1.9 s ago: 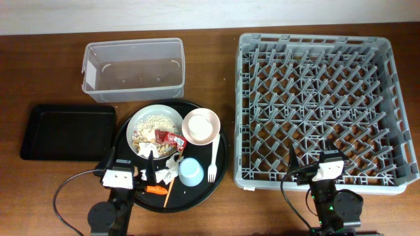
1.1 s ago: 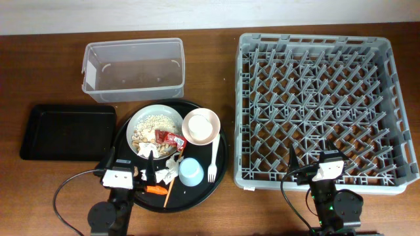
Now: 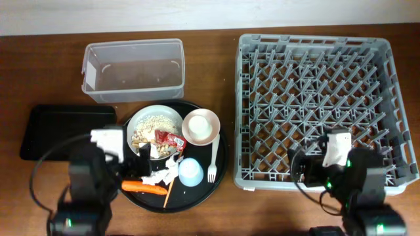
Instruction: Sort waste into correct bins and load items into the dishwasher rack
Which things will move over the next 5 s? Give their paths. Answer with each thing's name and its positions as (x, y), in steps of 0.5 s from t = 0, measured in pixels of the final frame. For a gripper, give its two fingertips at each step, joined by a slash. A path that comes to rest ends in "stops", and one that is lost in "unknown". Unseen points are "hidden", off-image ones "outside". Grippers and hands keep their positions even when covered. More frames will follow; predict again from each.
small white tissue: (148, 150) (148, 150) (148, 150) hidden hidden (158, 87) stops
red wrapper: (171, 139) (171, 139) (171, 139) (171, 139) (171, 139) hidden (165, 120) (152, 74) (152, 71) (155, 77) (155, 77)
robot's left gripper: (113, 146)/(148, 146) (137, 153)/(158, 150) (143, 149)/(157, 147) (145, 117)/(145, 117) (138, 118)/(168, 116) (157, 139)/(181, 141) (168, 137)/(168, 137) (141, 68)/(141, 68) (129, 100)/(160, 98) (136, 175)/(163, 170) (155, 176)/(155, 176)
robot's right gripper: (289, 150)/(322, 148) (284, 156)/(315, 157) (284, 156)/(315, 157) (284, 155)/(315, 157) (283, 155)/(315, 156) (284, 156)/(315, 157) stops

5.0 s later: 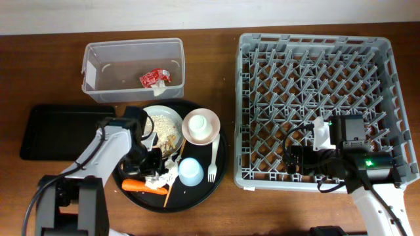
crumpled white napkin: (156, 180) (154, 178) (155, 170) (157, 79) (171, 87) stops
twisted white tissue: (171, 170) (171, 170) (171, 169) (171, 168) (170, 169) (170, 170) hidden (135, 80) stops
robot's left gripper: (155, 176)/(155, 176) (141, 170)/(159, 167) (154, 181)/(154, 181) (147, 75)/(147, 75) (141, 130)/(172, 126) (161, 172)/(179, 168) (168, 111)/(168, 111) (125, 82)/(155, 77) (88, 151)/(122, 137) (82, 152)/(114, 135) (82, 151)/(114, 135)
robot's right gripper: (284, 158)/(315, 160) (284, 158)/(315, 160) (284, 158)/(315, 160) (284, 158)/(315, 160) (284, 158)/(315, 160) (284, 159)/(316, 161) (284, 159)/(316, 161) (284, 159)/(316, 160) (247, 155)/(277, 143) (182, 180)/(209, 161) (182, 182)/(206, 165)

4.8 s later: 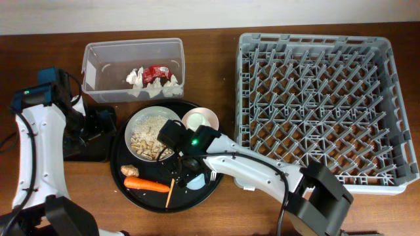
light blue cup: (194, 175) (199, 168) (272, 159) (380, 149) (392, 149) (389, 152) stops
white cup: (198, 125) (198, 125) (198, 125) (198, 125) (198, 125) (198, 125) (198, 125) (198, 125) hidden hidden (371, 127)
robot's right gripper: (181, 178)/(207, 160) (187, 178)/(202, 168) (291, 113)/(312, 116) (399, 134)/(416, 148) (387, 135)/(408, 154) (303, 108)/(329, 113) (195, 130)/(218, 116) (185, 124)/(208, 109) (189, 128)/(205, 118) (240, 88)/(260, 82) (379, 115)/(395, 127)

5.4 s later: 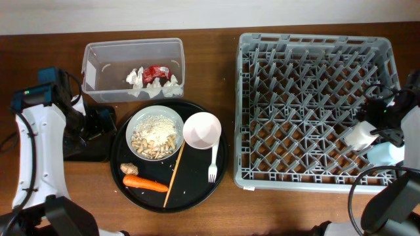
pink bowl: (201, 130) (201, 130) (201, 130) (199, 123) (310, 62) (407, 5) hidden (382, 68) hidden hidden (355, 80)
robot's left gripper: (82, 150)/(115, 134) (82, 150)/(115, 134) (82, 150)/(115, 134) (82, 150)/(115, 134) (82, 150)/(115, 134) (82, 150)/(115, 134) (83, 151)/(115, 134) (83, 150)/(115, 133) (83, 149)/(115, 133) (83, 148)/(115, 131) (156, 122)/(188, 123)
robot's right gripper: (361, 117)/(387, 135) (217, 125)/(241, 113) (207, 131)/(223, 121) (217, 112)/(217, 112) (336, 62)/(336, 62) outside outside (396, 65)/(396, 65) (347, 74)/(366, 66) (290, 96)/(324, 96) (280, 148)/(310, 151)

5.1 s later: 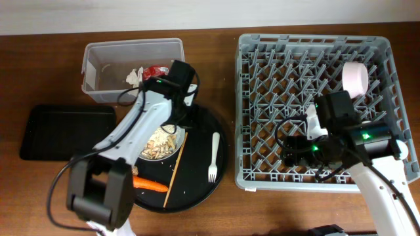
grey plate: (155, 133) (155, 133) (155, 133) (155, 129) (150, 127) (130, 128) (110, 128) (91, 128) (85, 115) (99, 108) (146, 118)
rice and food scraps: (154, 137) (154, 137) (154, 137) (154, 134) (150, 132) (129, 133) (107, 135) (85, 136) stops
orange carrot: (145, 184) (145, 184) (145, 184) (141, 179) (138, 176) stops
brown food lump: (129, 169) hidden hidden hidden (125, 160) stops
robot's left gripper: (170, 122)/(200, 125) (180, 123)/(208, 126) (178, 127)/(196, 130) (187, 126)/(187, 126) (180, 131)/(180, 131) (175, 131)/(175, 131) (133, 127)/(133, 127) (115, 114)/(115, 114) (95, 102)/(95, 102) (83, 101)/(83, 101) (179, 121)/(179, 121)
robot's right gripper: (282, 155)/(312, 158) (282, 159)/(312, 162) (282, 159)/(312, 162) (282, 159)/(312, 162) (283, 159)/(313, 162) (283, 159)/(313, 162) (283, 159)/(313, 162) (283, 160)/(313, 163) stops

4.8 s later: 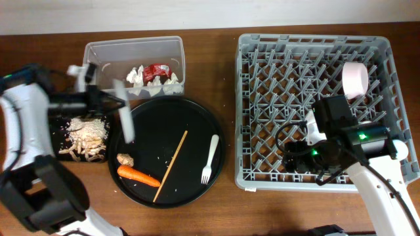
grey plate: (124, 111) (178, 129) (183, 133) (182, 130) (181, 127) (347, 38) (303, 72) (300, 75) (293, 75) stops
robot's left gripper: (121, 103)/(121, 103) (205, 133)/(205, 133) (120, 134)/(154, 129) (76, 150)/(107, 132) (77, 150)/(108, 131) (77, 150)/(108, 132) (77, 150)/(108, 131) (77, 151)/(108, 132) (77, 151)/(108, 132) (105, 157)/(132, 138) (136, 170)/(163, 154)
robot's right gripper: (284, 163)/(314, 166) (284, 163)/(314, 166) (269, 149)/(298, 145) (199, 136)/(218, 130) (208, 116)/(208, 116) (349, 60)/(349, 60) (270, 79)/(296, 78) (342, 86)/(356, 93) (305, 84)/(310, 85) (312, 129)/(336, 133) (311, 132)/(336, 135)

